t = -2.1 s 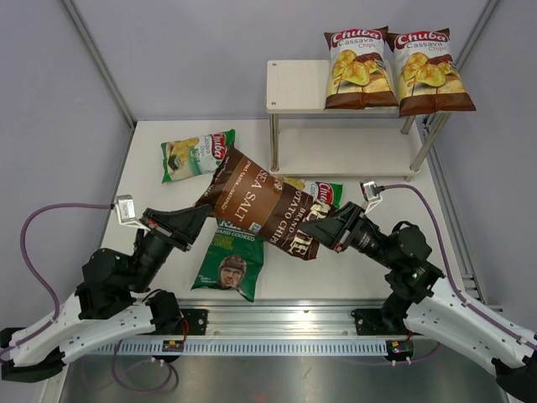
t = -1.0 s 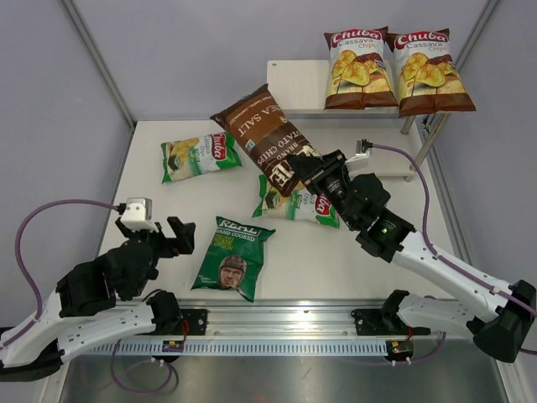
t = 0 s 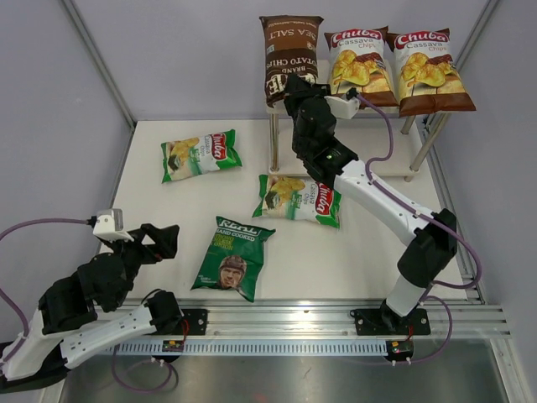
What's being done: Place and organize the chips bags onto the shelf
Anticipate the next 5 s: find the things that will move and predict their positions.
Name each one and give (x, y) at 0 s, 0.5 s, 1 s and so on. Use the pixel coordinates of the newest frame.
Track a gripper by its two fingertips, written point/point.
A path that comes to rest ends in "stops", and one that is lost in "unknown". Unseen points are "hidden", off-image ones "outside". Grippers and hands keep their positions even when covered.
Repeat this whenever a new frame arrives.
robot's left gripper: (145, 228)/(176, 225) (145, 229)/(175, 226) (145, 229)/(175, 226) (144, 230)/(174, 226) (144, 230)/(173, 227) (142, 230)/(172, 226) (149, 220)/(181, 213) (177, 213)/(207, 213) (219, 215)/(241, 214) (247, 210)/(271, 209) (257, 196)/(276, 190)
robot's right gripper: (293, 75)/(294, 79) (296, 84)/(297, 88) (298, 75)/(302, 94) (308, 83)/(309, 98) (305, 83)/(305, 103) (313, 93)/(314, 122) (353, 166)/(372, 180) (343, 220)/(368, 221) (347, 238)/(369, 235) (344, 246)/(364, 242) (346, 249)/(364, 245)

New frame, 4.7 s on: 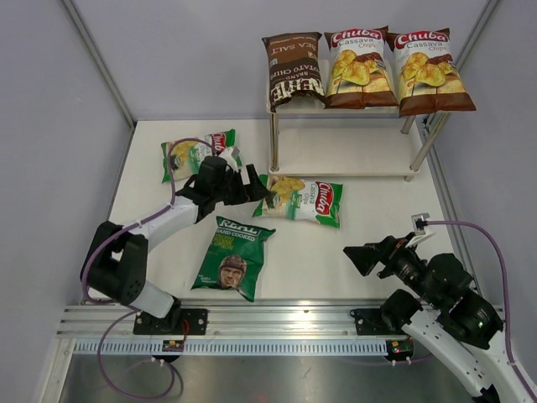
green and white Chuba chips bag: (299, 201) (294, 200) (288, 199) (283, 200) (280, 210) (285, 229) (285, 239) (288, 243) (302, 231) (319, 208) (326, 180)
robot's left gripper: (247, 197)/(269, 193) (260, 205)/(278, 198) (268, 205)/(271, 204) (260, 196)/(262, 196) (245, 213)/(246, 215) (246, 236)/(246, 238) (247, 243)/(247, 245) (249, 246)/(248, 248) (248, 224)/(250, 247) (191, 221)/(215, 217) (198, 230)/(225, 236)
robot's right gripper: (345, 248)/(364, 244) (346, 249)/(364, 245) (344, 250)/(361, 245) (345, 246)/(363, 244) (325, 237)/(341, 239) (326, 237)/(335, 237) (325, 241)/(332, 240) (326, 243)/(327, 241) (331, 240)/(331, 240) (346, 217)/(346, 217) (365, 180)/(365, 180)

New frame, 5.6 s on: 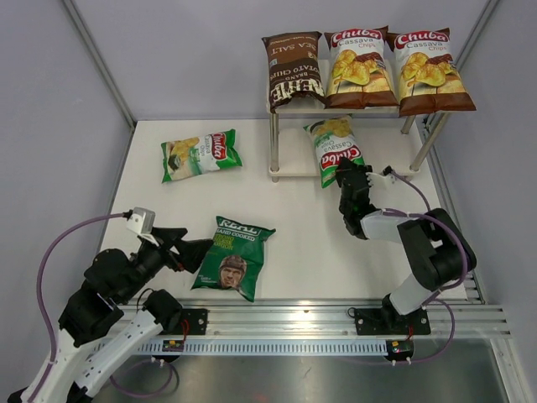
green and white Chuba chips bag: (335, 149) (314, 145) (303, 144) stops
robot's left gripper: (187, 230)/(211, 239) (184, 230)/(208, 241) (182, 230)/(205, 241) (180, 231)/(203, 243) (180, 232)/(203, 243) (180, 232)/(203, 243) (180, 232)/(203, 243) (180, 231)/(202, 243) (185, 227)/(213, 229) (172, 211)/(196, 194) (160, 188)/(171, 164)
robot's right gripper: (345, 160)/(345, 160) (319, 153)/(319, 154) (306, 153)/(307, 158) (299, 154)/(300, 162) (304, 156)/(303, 168) (304, 157)/(304, 173) (303, 156)/(303, 172) (307, 153)/(307, 174) (317, 174)/(320, 193) (328, 193)/(336, 201) (335, 211)/(348, 216)

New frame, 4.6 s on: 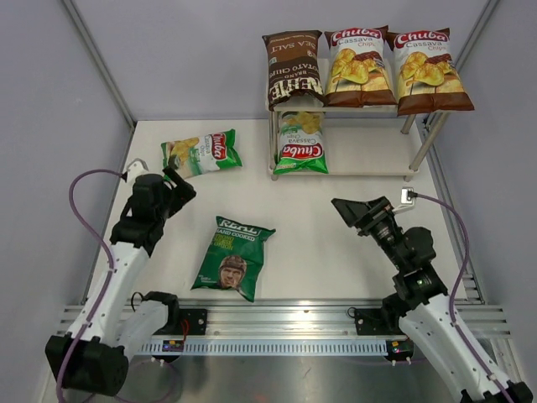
green and white Chuba chips bag: (200, 155) (200, 155) (201, 155) (202, 155) (200, 157) (199, 167) (200, 177) (216, 196) (224, 206) stops
robot's left gripper: (167, 205)/(189, 186) (161, 182)/(171, 158) (166, 180)/(173, 157) (169, 176)/(174, 154) (170, 162)/(172, 154) (163, 157)/(163, 156) (165, 175)/(165, 175) (172, 190)/(172, 190) (181, 198)/(180, 198) (178, 199)/(178, 199) (178, 198)/(173, 198)
robot's right gripper: (333, 199)/(342, 205) (333, 213)/(345, 218) (341, 215)/(351, 217) (342, 213)/(352, 216) (341, 210)/(350, 215) (339, 210)/(348, 215) (330, 210)/(338, 216) (280, 244)/(283, 242) (255, 245)/(256, 233) (242, 239)/(245, 225) (245, 233)/(246, 227)

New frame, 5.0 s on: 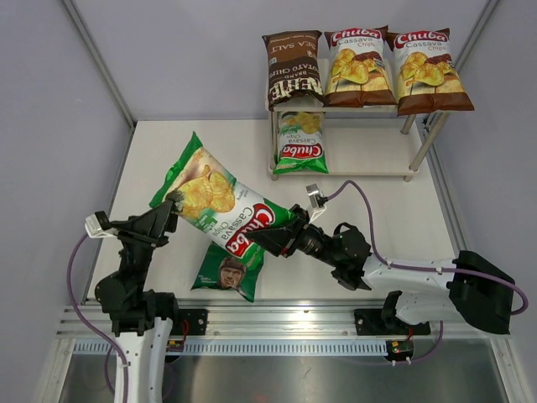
green and white Chuba chips bag: (222, 203) (224, 206) (251, 201) (292, 193) (323, 185) (342, 162) (366, 149) (368, 141) (362, 143) (359, 141) (352, 140)
robot's left gripper: (179, 198)/(171, 199) (187, 195)/(186, 208) (195, 191)/(201, 202) (183, 192)/(199, 191) (177, 210)/(202, 215) (181, 219)/(206, 223) (180, 218)/(205, 222) (169, 216)/(197, 219) stops
robot's right gripper: (246, 232)/(247, 227) (255, 235)/(255, 230) (277, 232)/(279, 229) (309, 225)/(313, 226) (325, 202)/(328, 205) (342, 177)/(345, 181) (367, 161)/(369, 166) (368, 149)/(369, 153) (362, 157)/(363, 161) (358, 152)/(358, 156) (348, 151)/(349, 156)

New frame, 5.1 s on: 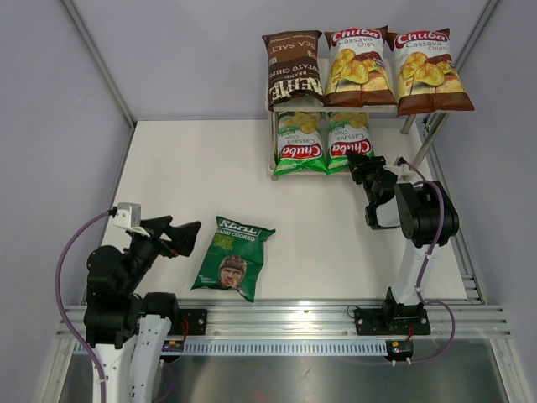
dark green REAL chips bag: (234, 259) (234, 259) (234, 259) (234, 259) (234, 259) (236, 257) (249, 257) (273, 264) (297, 282) (303, 285) (305, 285)
robot's left gripper: (171, 216)/(198, 221) (171, 217)/(198, 222) (171, 216)/(198, 221) (183, 223)/(206, 216) (198, 250)/(219, 238) (214, 258)/(225, 252) (233, 251)/(235, 251) (262, 261)/(262, 262) (283, 275)/(283, 276) (290, 277)/(290, 278) (293, 260)/(293, 275)
robot's right gripper: (348, 151)/(349, 156) (347, 151)/(349, 165) (354, 156)/(356, 174) (356, 181)/(361, 194) (341, 216)/(346, 221) (341, 221)/(347, 221) (346, 231)/(357, 224) (331, 261)/(338, 250) (321, 278)/(327, 270) (322, 281)/(327, 275) (326, 281)/(327, 276)

